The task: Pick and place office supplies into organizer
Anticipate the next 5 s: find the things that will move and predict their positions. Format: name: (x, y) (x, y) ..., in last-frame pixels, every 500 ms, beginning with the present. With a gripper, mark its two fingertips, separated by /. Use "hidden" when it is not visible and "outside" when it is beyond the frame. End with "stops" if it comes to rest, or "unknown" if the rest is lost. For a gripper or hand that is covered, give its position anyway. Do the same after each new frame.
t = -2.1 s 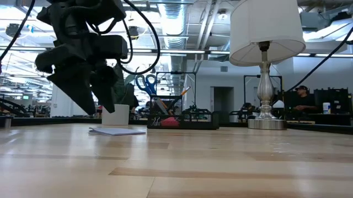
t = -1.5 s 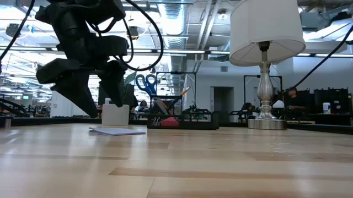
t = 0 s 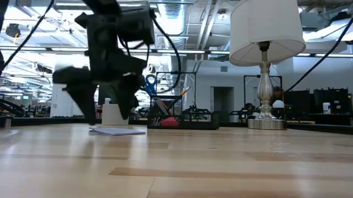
pale lavender sticky note pad: (117, 131) (117, 131) (117, 131) (119, 131) (124, 128) (129, 126) (145, 116) (177, 95) (196, 85) (197, 93) (198, 98)
robot's left gripper: (126, 118)/(95, 123) (125, 119)/(94, 123) (123, 125)/(91, 128) (124, 132)/(91, 136) (122, 136)/(99, 140) (113, 139)/(112, 139) (141, 117)/(141, 117) (185, 71)/(185, 71) (196, 91)/(196, 91) (193, 99)/(193, 99) (194, 100)/(194, 100)

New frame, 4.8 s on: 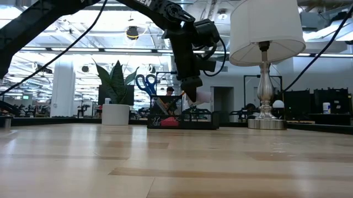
pale lavender sticky note pad: (198, 98) (197, 99) (197, 100) (199, 105) (199, 113) (200, 119) (201, 124) stops
robot's left gripper: (195, 100)/(195, 100) (194, 100)/(195, 101) (194, 100)/(195, 101) (195, 107)/(195, 109) (195, 106)/(195, 111) (193, 102)/(193, 109) (201, 96)/(200, 104) (208, 72)/(211, 76) outside outside (135, 22)/(136, 13)

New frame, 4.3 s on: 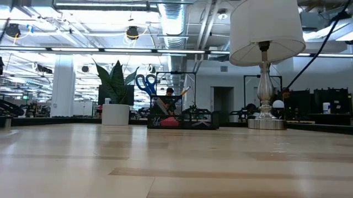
robot's left gripper: outside (140, 8)/outside (131, 33)/(130, 25) (120, 64)/(118, 58) (116, 72)/(116, 67) (113, 81)/(112, 77) (100, 108)/(97, 107) (91, 105)/(87, 104) (98, 67)/(95, 60) stops
robot's right gripper: outside outside outside (292, 11)/(280, 19) (283, 37)/(274, 42) (273, 49)/(267, 56) stops

